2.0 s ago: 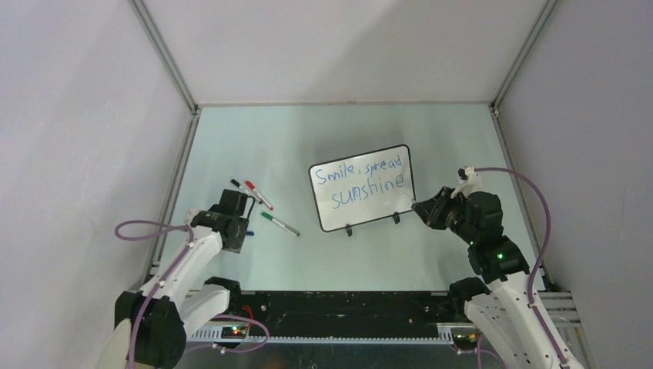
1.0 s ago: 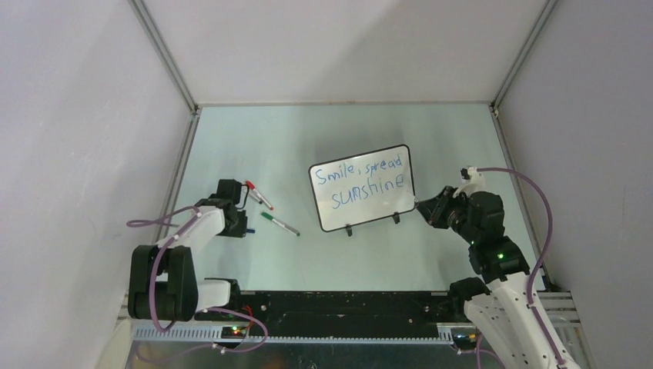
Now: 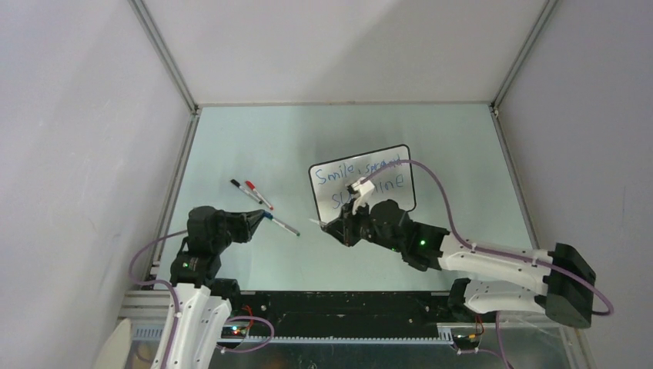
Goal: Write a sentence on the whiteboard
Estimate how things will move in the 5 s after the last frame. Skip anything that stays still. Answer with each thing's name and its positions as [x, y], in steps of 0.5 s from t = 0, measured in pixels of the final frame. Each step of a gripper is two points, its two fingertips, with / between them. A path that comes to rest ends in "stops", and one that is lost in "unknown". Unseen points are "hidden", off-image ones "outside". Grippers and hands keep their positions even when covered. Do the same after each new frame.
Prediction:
white marker with blue ink: [328, 226] [315, 226] [303, 226] stops
robot's right gripper: [325, 226]/[326, 226] [296, 226]/[297, 225] stops

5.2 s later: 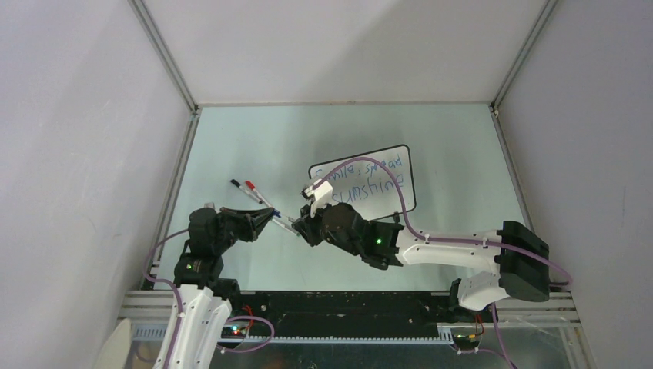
blue marker cap: [276, 213] [278, 212] [279, 211] [290, 183] [304, 142] [301, 137] [307, 141] [314, 147] [318, 150] [322, 153] [323, 154]
white marker with blue ink: [302, 224] [302, 225] [309, 223] [334, 208] [362, 189] [354, 184] [351, 184] stops
robot's left gripper: [272, 210]/[272, 210] [274, 209]/[274, 209] [275, 209]/[275, 209] [292, 179]/[292, 179] [302, 135]/[302, 135] [293, 130]/[293, 130] [300, 136]/[300, 136] [308, 140]/[308, 140] [313, 144]/[313, 144] stops
robot's right gripper: [294, 223]/[295, 222] [294, 223]/[295, 222] [296, 222]/[298, 221] [354, 209]/[355, 209] [351, 189]/[352, 188] [348, 180]/[349, 179] stops

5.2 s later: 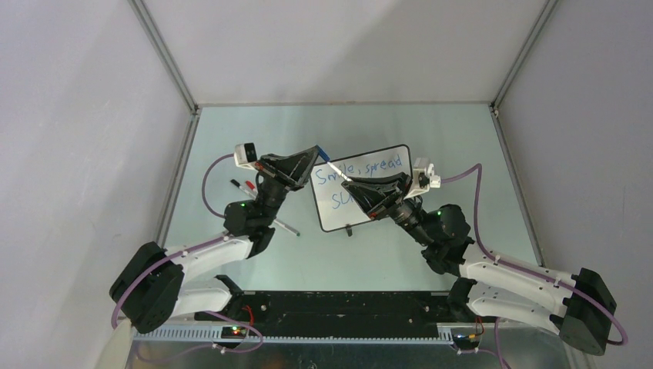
blue marker cap: [323, 154] [327, 158] [324, 163] [320, 168] [323, 217] [330, 260] [334, 269] hidden hidden hidden hidden
white marker with blue ink: [348, 182] [349, 182] [344, 186] [340, 189] [321, 217] [313, 262] [316, 279] [316, 279] [317, 279] [303, 261] [292, 248]
robot's left gripper: [317, 147]/[317, 147] [322, 152]/[322, 152] [326, 152]/[326, 152] [320, 165]/[320, 165] [302, 185]/[302, 185] [285, 205]/[286, 205] [288, 241]/[315, 245] [309, 259]/[327, 274] [321, 271]/[325, 275] [296, 246]/[296, 246] [277, 223]/[304, 223]
robot's right gripper: [344, 179]/[345, 178] [346, 178]/[347, 177] [339, 174]/[340, 173] [332, 182]/[333, 180] [351, 183]/[373, 166] [383, 209]/[410, 200] [396, 215]/[426, 212] [396, 214]/[425, 212] [401, 214]/[430, 213] [408, 212]/[437, 213] [441, 198]/[467, 205]

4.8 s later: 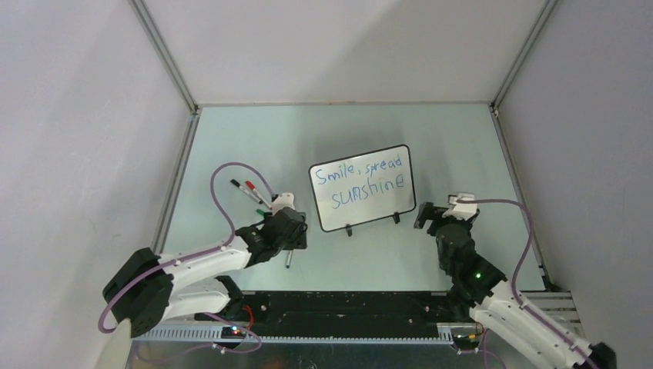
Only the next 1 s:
robot's left gripper: [283, 235]/[304, 235] [254, 204]/[283, 204] [197, 201]/[226, 189]
robot's right gripper: [423, 205]/[452, 208] [437, 198]/[463, 202] [433, 180]/[461, 184]

